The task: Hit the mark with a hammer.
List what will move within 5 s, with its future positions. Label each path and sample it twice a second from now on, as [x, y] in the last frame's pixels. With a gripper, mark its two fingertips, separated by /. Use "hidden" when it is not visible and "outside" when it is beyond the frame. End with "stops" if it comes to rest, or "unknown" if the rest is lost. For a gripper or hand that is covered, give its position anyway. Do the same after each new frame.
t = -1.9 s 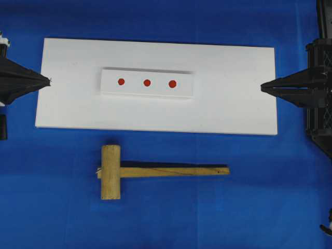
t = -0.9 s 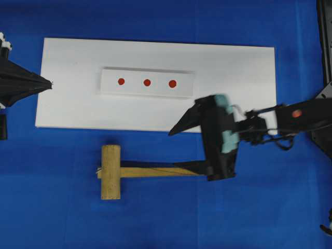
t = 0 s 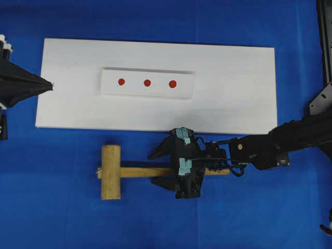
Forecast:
wooden mallet: [163, 172] [162, 170] [165, 164] [164, 134] [163, 86] [157, 82] [155, 78] stops
robot's left gripper: [50, 82]/[50, 85] [51, 83]/[51, 86] [52, 84]/[51, 87] [52, 85]/[52, 88] [52, 86]/[52, 88] [52, 86]/[52, 88] [51, 84]/[51, 87] [54, 67]/[48, 104] [73, 64]/[67, 107] [110, 65]/[109, 104] [110, 75]/[109, 94]
robot's right gripper: [151, 183]/[152, 159] [150, 174]/[151, 168] [154, 168]/[153, 161] [151, 136]/[151, 129] [148, 91]/[149, 84] [141, 82]/[141, 75] [139, 76]/[139, 70] stops

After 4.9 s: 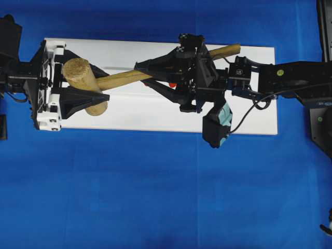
wooden mallet: [154, 77] [149, 79] [148, 83] [147, 85] [147, 85] [147, 85] [152, 89] [162, 92] [166, 75] [168, 63] [171, 77]
robot's left gripper: [110, 75]/[110, 95] [106, 76]/[106, 95] [105, 79]/[104, 101] [105, 83]/[104, 105] [105, 83]/[104, 105] [105, 76]/[104, 104] [94, 63]/[93, 106] [49, 64]/[47, 108] [44, 64]/[42, 108] stops
robot's right gripper: [139, 75]/[139, 69] [140, 90]/[136, 52] [148, 97]/[146, 52] [153, 102]/[154, 60] [155, 86]/[155, 83] [155, 86]/[155, 82] [158, 90]/[158, 87] [171, 94]/[171, 91] [172, 73]/[173, 70] [174, 69]/[175, 66] [178, 83]/[178, 80]

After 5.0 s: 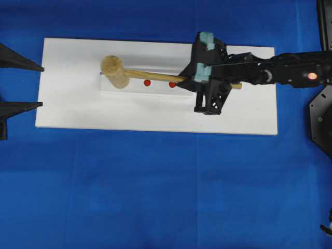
wooden mallet: [171, 77] [194, 66] [201, 74] [210, 72] [219, 67] [221, 68] [224, 69] [210, 72] [186, 76] [163, 80] [154, 83]
robot's left gripper: [45, 65]/[42, 108] [45, 65]/[42, 108] [45, 65]/[42, 108] [45, 65]/[42, 108] [45, 65]/[43, 108] [45, 65]/[43, 108] [45, 65]/[42, 108] [45, 65]/[43, 108] [45, 65]/[42, 108] [49, 64]/[47, 107] [80, 64]/[79, 106]
robot's right gripper: [178, 83]/[178, 80] [203, 71]/[204, 68] [205, 86]/[206, 84] [210, 78]/[211, 75] [235, 73]/[235, 70] [236, 96]/[237, 93] [232, 81]/[232, 78] [214, 79]/[215, 76] [170, 83]/[170, 80] [160, 85]/[160, 82] [160, 85]/[160, 82]

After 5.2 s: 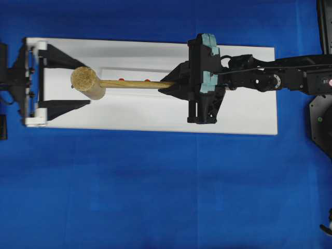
wooden mallet: [154, 84] [154, 82] [154, 84] [151, 85] [151, 86] [151, 85] [151, 90] [151, 93] [152, 94] [154, 95] [159, 98]
robot's left gripper: [91, 63]/[92, 105] [112, 63]/[113, 103] [111, 72]/[112, 93] [111, 73]/[112, 94] [111, 74]/[113, 92] [111, 80]/[115, 84] [110, 88]/[114, 89] [111, 90]/[115, 91] [110, 88]/[114, 91] [106, 87]/[115, 92] [87, 89]/[94, 93]
robot's right gripper: [160, 87]/[160, 84] [159, 86]/[160, 83] [159, 87]/[160, 84] [156, 100]/[161, 66] [154, 100]/[158, 60] [154, 100]/[156, 59] [153, 102]/[154, 62] [151, 89]/[151, 83] [151, 91]/[151, 86] [151, 92]/[151, 87] [164, 91]/[165, 86]

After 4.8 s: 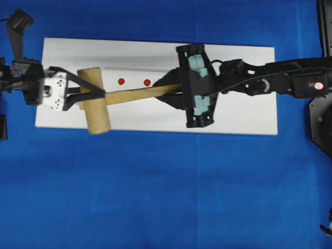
wooden mallet: [155, 95] [166, 102] [177, 109] [174, 143] [166, 164] [162, 170] [162, 174] stops
robot's left gripper: [99, 88]/[107, 93] [67, 88]/[71, 93] [61, 76]/[65, 88] [59, 58]/[63, 89] [57, 53]/[62, 85] [55, 54]/[60, 86] [54, 51]/[59, 81] [54, 51]/[59, 82] stops
robot's right gripper: [156, 92]/[156, 87] [176, 91]/[176, 86] [177, 102]/[177, 97] [172, 148]/[173, 143] [165, 169]/[166, 164] [161, 175]/[161, 171] [163, 180]/[163, 176] [162, 195]/[165, 162] [163, 193]/[162, 157] [164, 139]/[169, 103] [173, 96]/[179, 61]

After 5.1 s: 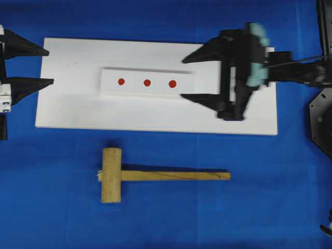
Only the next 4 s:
robot's left gripper: [50, 51]/[56, 83] [36, 50]/[39, 86] [29, 69]/[27, 105] [31, 73]/[30, 108] stops
robot's right gripper: [180, 95]/[186, 59] [244, 92]/[248, 53] [267, 106]/[270, 71] stops

